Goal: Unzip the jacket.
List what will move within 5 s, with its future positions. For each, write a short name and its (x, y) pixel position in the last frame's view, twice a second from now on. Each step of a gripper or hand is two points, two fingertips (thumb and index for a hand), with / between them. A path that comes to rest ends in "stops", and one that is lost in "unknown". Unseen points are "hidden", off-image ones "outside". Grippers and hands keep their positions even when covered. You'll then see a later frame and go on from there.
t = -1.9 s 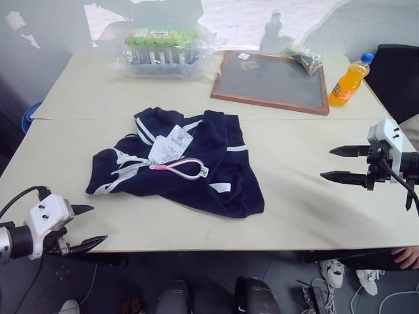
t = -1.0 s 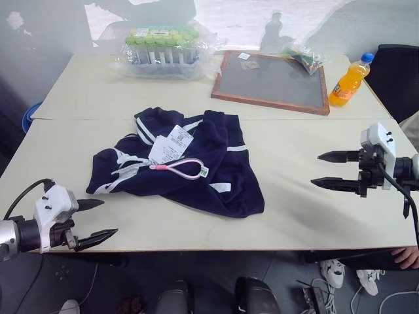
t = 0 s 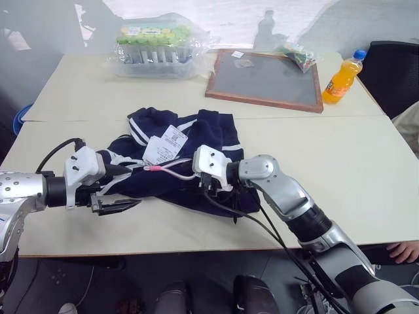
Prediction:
navy jacket with white stripes: (179, 164) (179, 164) (185, 163) (181, 164) (180, 163) (179, 163) (175, 163) (174, 164) (176, 166) (179, 169) (181, 172)
pink looped tool: (175, 169) (175, 169) (265, 151) (358, 166) (360, 166) (359, 165) (354, 163) (353, 162) (355, 164) (358, 165) (360, 167)
left gripper: (132, 170)/(141, 201) (139, 165)/(145, 199) (172, 155)/(181, 187) (198, 147)/(206, 180) (172, 151)/(181, 182) (143, 155)/(151, 185) (136, 154)/(144, 182) (138, 155)/(147, 182) (141, 163)/(149, 192) (144, 175)/(151, 208) (147, 188)/(153, 224)
right gripper: (183, 167)/(181, 187) (183, 171)/(182, 179) (272, 157)/(271, 161) (358, 161)/(352, 167) (345, 124)/(325, 142) (250, 135)/(236, 148) (207, 141)/(201, 150) (204, 147)/(202, 151) (221, 168)/(220, 178) (237, 176)/(237, 197) (253, 184)/(254, 217)

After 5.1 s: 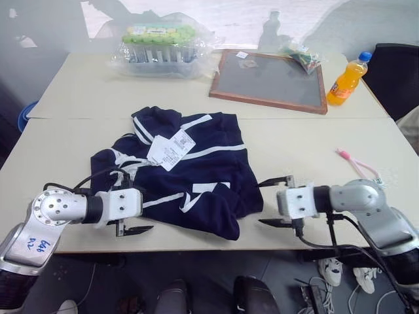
navy jacket with white stripes: (182, 173) (182, 173) (189, 182) (190, 206) (189, 211) (186, 210) (184, 210) stops
pink looped tool: (360, 167) (360, 167) (360, 167) (359, 168) (357, 167) (356, 165) (354, 164) (351, 162) stops
white paper tags: (171, 150) (171, 150) (181, 160) (184, 187) (183, 194) (181, 194) (180, 194) (175, 194) (170, 193) (167, 191) (176, 187)
left gripper: (148, 190)/(154, 227) (150, 199)/(154, 221) (151, 210)/(152, 218) (144, 248)/(144, 253) (146, 242)/(145, 250) (147, 219)/(146, 233) (148, 196)/(147, 216) (147, 192)/(146, 212) stops
right gripper: (257, 186)/(258, 220) (238, 192)/(241, 209) (255, 211)/(257, 218) (272, 235)/(273, 240) (259, 224)/(260, 234) (234, 200)/(236, 221) (209, 176)/(212, 207) (190, 170)/(195, 201) (175, 170)/(181, 200) (168, 181)/(176, 199) (179, 186)/(182, 190)
human hand: outside (394, 249)/(397, 257) outside outside outside outside (384, 246)/(388, 253) stops

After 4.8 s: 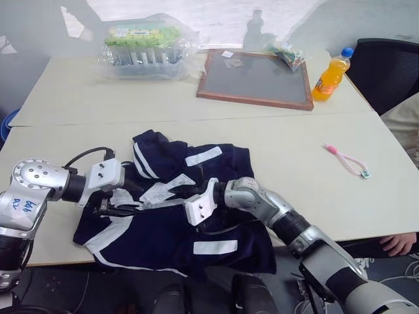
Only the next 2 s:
navy jacket with white stripes: (179, 209) (185, 209) (189, 209) stops
pink looped tool: (348, 160) (355, 164) (358, 167) (359, 168) hidden
white paper tags: (166, 190) (190, 183) (232, 156) (279, 142) (314, 150)
left gripper: (144, 191)/(143, 212) (148, 192)/(146, 212) (150, 189)/(149, 211) (151, 187)/(152, 209) (149, 185)/(155, 207)
right gripper: (168, 190)/(172, 196) (196, 180)/(197, 183) (243, 155)/(241, 159) (288, 144)/(286, 148) (319, 149)/(318, 152)
human hand: (380, 241)/(382, 249) (386, 248)/(389, 256) (392, 253)/(395, 262) outside outside

